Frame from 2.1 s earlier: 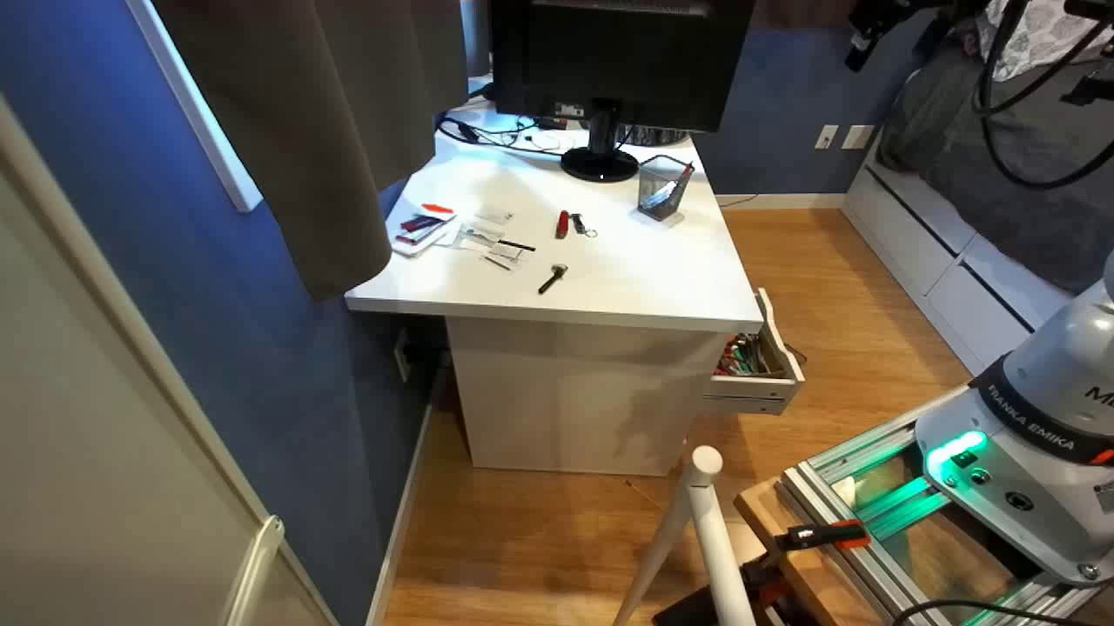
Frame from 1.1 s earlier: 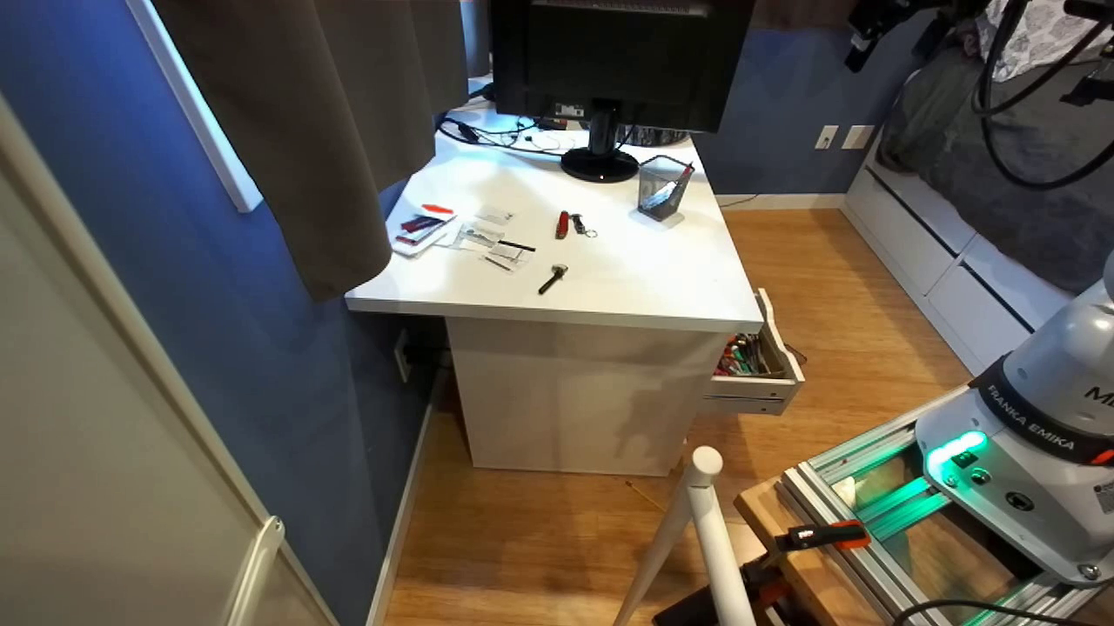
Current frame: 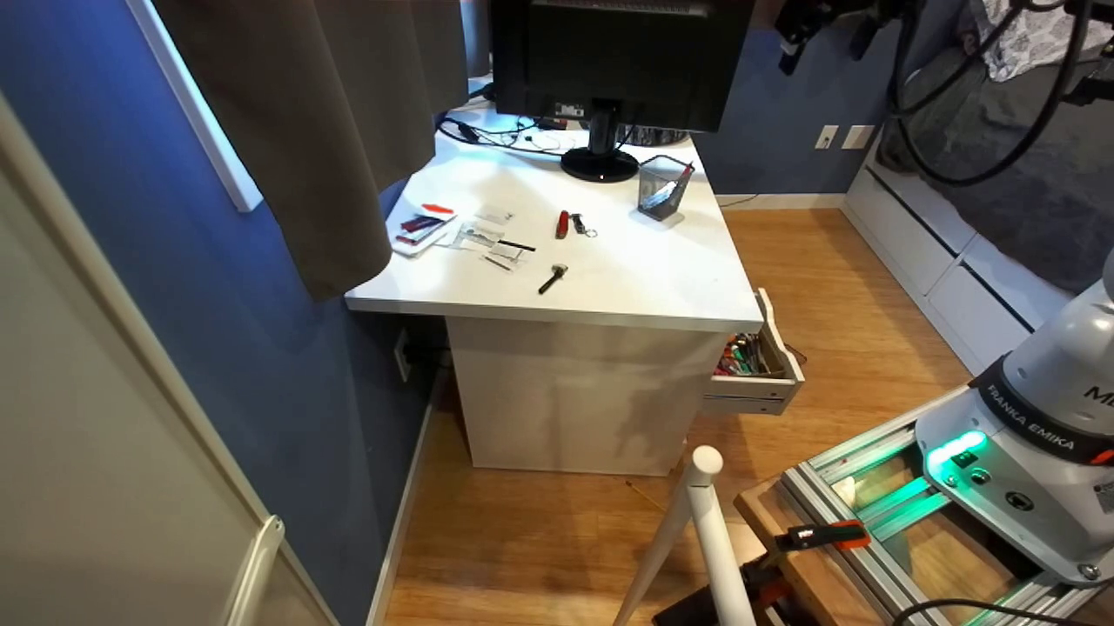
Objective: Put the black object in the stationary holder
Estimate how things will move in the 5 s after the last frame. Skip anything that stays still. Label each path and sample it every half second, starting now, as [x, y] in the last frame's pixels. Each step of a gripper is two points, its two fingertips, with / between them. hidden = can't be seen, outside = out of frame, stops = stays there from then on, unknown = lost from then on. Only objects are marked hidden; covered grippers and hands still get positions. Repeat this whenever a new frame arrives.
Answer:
gripper: [851, 54]/[789, 67] [766, 70]/[708, 76] [707, 107]/[652, 113] [666, 150]/[615, 154] [656, 158]/[606, 161] [659, 169]/[611, 173] [642, 192]/[598, 197] [624, 204]/[582, 208] [616, 212]/[577, 216] [605, 224]/[585, 226] [597, 222]/[579, 223]

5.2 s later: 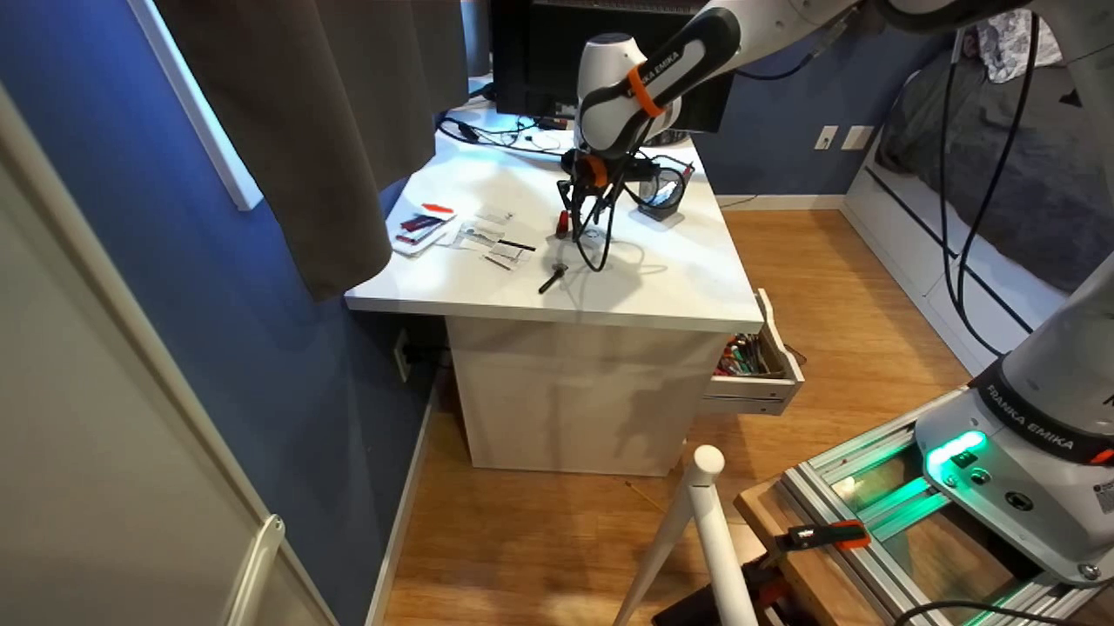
small black tool with key ring: [580, 224] [580, 224] [581, 224] [587, 218] [616, 189] [644, 160] [661, 150] [661, 167] [661, 184] [658, 198] [658, 200]
gripper: [595, 221]/[577, 223] [589, 222]/[574, 222] [589, 227]/[579, 227] [596, 219]/[588, 219] [607, 182]/[598, 181] [653, 143]/[644, 142] [679, 134]/[671, 132] [680, 157]/[672, 155] [671, 178]/[663, 176] [674, 180]/[653, 175] [676, 157]/[637, 147]

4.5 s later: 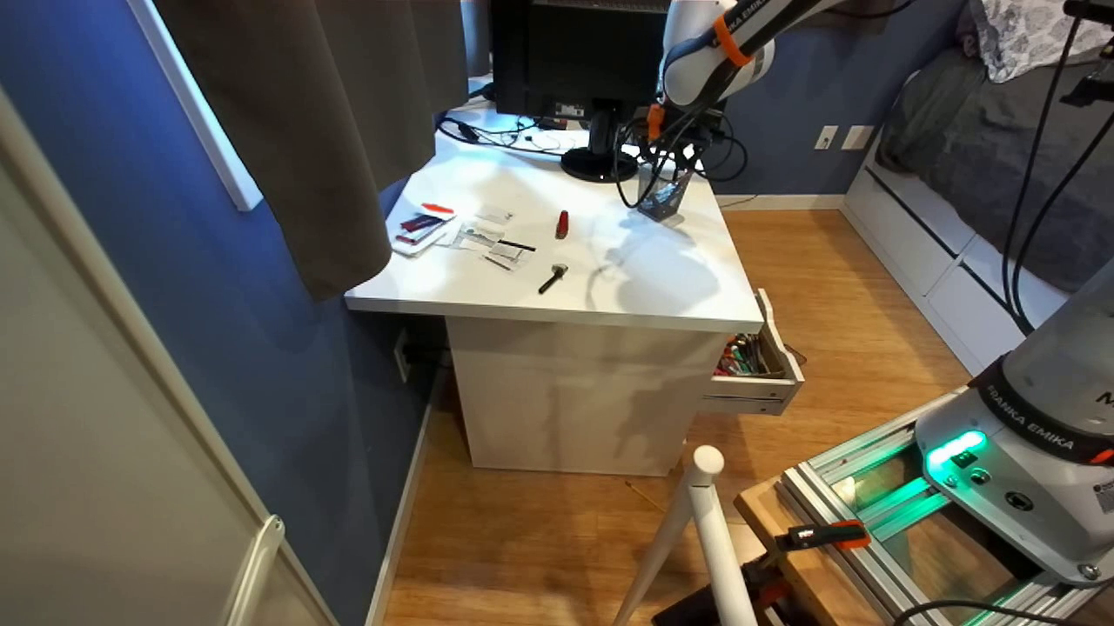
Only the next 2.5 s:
gripper: [673, 180]/[654, 176] [677, 159]/[638, 149] [662, 144]/[619, 137] [639, 160]/[596, 162] [638, 178]/[603, 185] unknown

